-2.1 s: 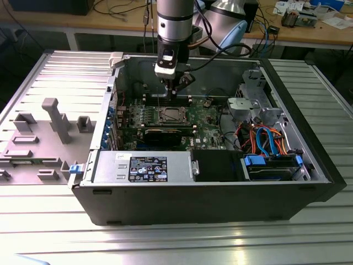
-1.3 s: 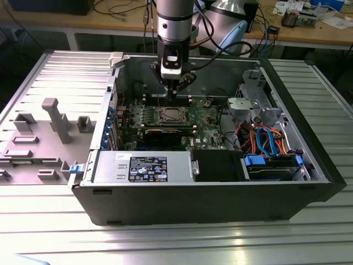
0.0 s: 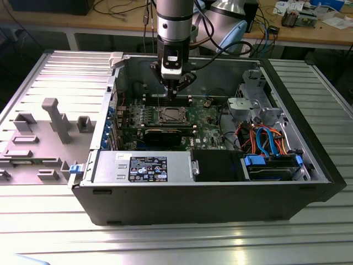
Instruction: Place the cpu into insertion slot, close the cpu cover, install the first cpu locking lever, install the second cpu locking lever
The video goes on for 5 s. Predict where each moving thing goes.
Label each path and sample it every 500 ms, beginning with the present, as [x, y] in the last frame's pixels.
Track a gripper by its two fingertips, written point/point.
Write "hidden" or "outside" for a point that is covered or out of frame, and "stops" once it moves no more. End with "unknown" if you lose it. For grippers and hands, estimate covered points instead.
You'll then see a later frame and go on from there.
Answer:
gripper: [172, 98]/[171, 98] [172, 98]/[171, 98] [172, 98]/[171, 98] [169, 98]/[169, 98] [168, 98]/[167, 98] [164, 98]/[164, 98] [164, 98]/[164, 98] [161, 98]/[161, 98] [158, 98]/[158, 98] stops

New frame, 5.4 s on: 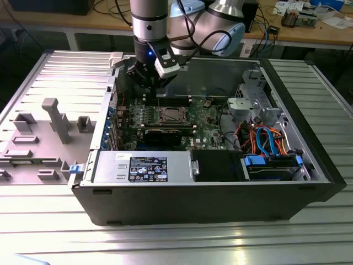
metal cpu locking lever: [158, 97] [161, 98] [163, 99] [166, 100] [168, 101] stops
gripper: [154, 98]/[153, 98] [150, 97]/[150, 97] [150, 94]/[150, 94] [156, 92]/[156, 92] [158, 92]/[157, 92] [159, 92]/[158, 92] [159, 92]/[159, 92] [159, 92]/[159, 92] [159, 92]/[159, 92] [162, 93]/[162, 93] [164, 94]/[163, 94]

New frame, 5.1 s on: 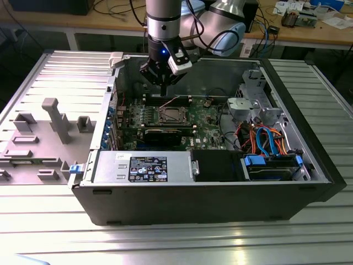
gripper: [164, 94]/[163, 94] [164, 94]/[163, 94] [165, 95]/[165, 95] [169, 96]/[168, 96] [170, 97]/[169, 97] [170, 97]/[170, 97] [171, 97]/[170, 97] [171, 97]/[171, 97] [173, 98]/[173, 98] stops

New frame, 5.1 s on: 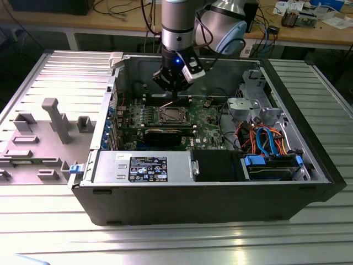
gripper: [174, 99]/[174, 99] [175, 100]/[175, 100] [176, 100]/[176, 100] [177, 102]/[176, 102] [177, 103]/[177, 103] [177, 104]/[177, 104] stops

